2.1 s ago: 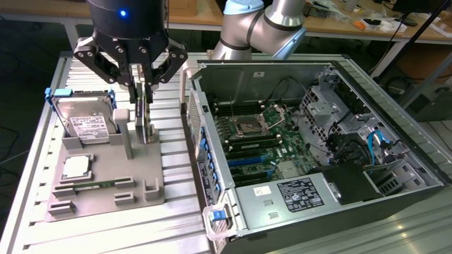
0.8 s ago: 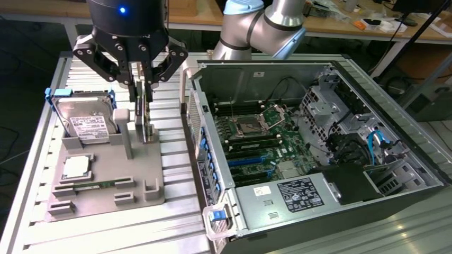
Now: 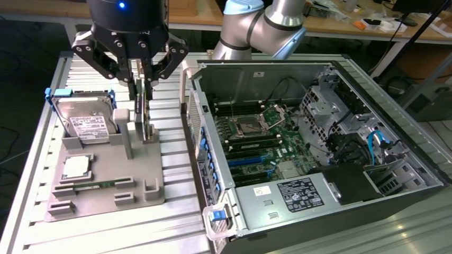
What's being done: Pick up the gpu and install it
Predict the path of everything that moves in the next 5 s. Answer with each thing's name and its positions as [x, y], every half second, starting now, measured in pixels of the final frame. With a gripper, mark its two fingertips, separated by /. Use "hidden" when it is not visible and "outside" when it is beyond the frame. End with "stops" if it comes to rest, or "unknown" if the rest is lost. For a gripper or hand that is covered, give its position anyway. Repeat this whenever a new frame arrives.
graphics card: [142, 107] [142, 106] [142, 106] [141, 105] [141, 104] [141, 103] [141, 102] [141, 100] [140, 98] stops
gripper: [148, 97]/[136, 97] [148, 95]/[136, 96] [148, 95]/[136, 95] [148, 93]/[136, 93] [148, 92]/[136, 93] [148, 92]/[136, 92] [148, 91]/[135, 91] [147, 89]/[135, 90] [147, 86]/[135, 86] stops

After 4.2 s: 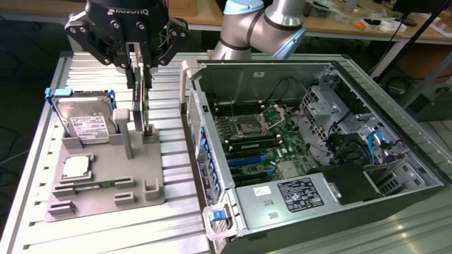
graphics card: [140, 97] [141, 97] [143, 97] [144, 97] [145, 97] [146, 97] stops
gripper: [147, 85]/[135, 85] [147, 85]/[135, 85] [148, 85]/[136, 85] [151, 85]/[139, 85] [153, 85]/[140, 85] [153, 85]/[141, 85] stops

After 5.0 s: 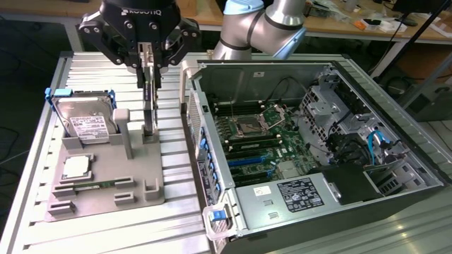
graphics card: [150, 97] [153, 96] [156, 96] [158, 96] [161, 96] [163, 96] [166, 96] [168, 96] stops
gripper: [157, 85]/[145, 85] [160, 85]/[148, 85] [163, 84]/[151, 85] [165, 84]/[153, 85] [167, 84]/[155, 85] [170, 84]/[158, 84] [172, 84]/[160, 84] [173, 84]/[162, 84] stops

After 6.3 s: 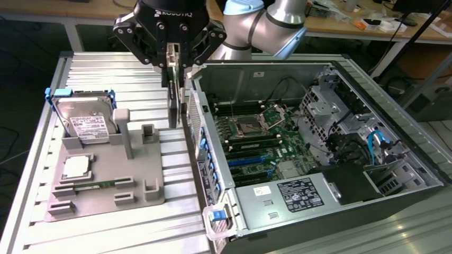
graphics card: [174, 95] [175, 95] [176, 95] [177, 95] [178, 95] [179, 95] [180, 95] [181, 95] stops
gripper: [179, 84]/[167, 84] [180, 84]/[169, 84] [181, 84]/[170, 84] [182, 84]/[171, 84] [183, 84]/[172, 84] [184, 84]/[173, 84] [185, 84]/[174, 84] stops

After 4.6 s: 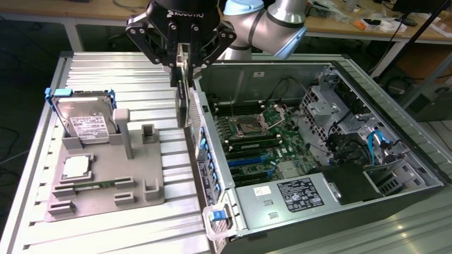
graphics card: [183, 95] [184, 95] [186, 95] [187, 95] [188, 95] [189, 95] [190, 95] [191, 95] stops
gripper: [188, 83]/[176, 84] [189, 83]/[177, 84] [190, 83]/[179, 83] [191, 83]/[180, 83] [192, 83]/[181, 83] [193, 83]/[182, 83] [194, 83]/[183, 83] [195, 83]/[184, 83] stops

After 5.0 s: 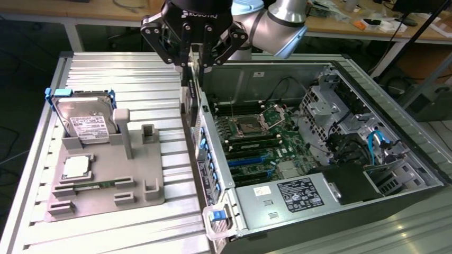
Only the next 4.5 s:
graphics card: [194, 95] [194, 95] [195, 95] [196, 95] [196, 95] [197, 95] [199, 95] [202, 95] [205, 95] [208, 95]
gripper: [197, 83]/[186, 83] [198, 83]/[187, 83] [199, 83]/[188, 83] [199, 83]/[189, 83] [200, 83]/[189, 83] [201, 83]/[190, 83] [203, 83]/[192, 83] [206, 82]/[195, 82] [210, 82]/[199, 82] [213, 82]/[202, 82]

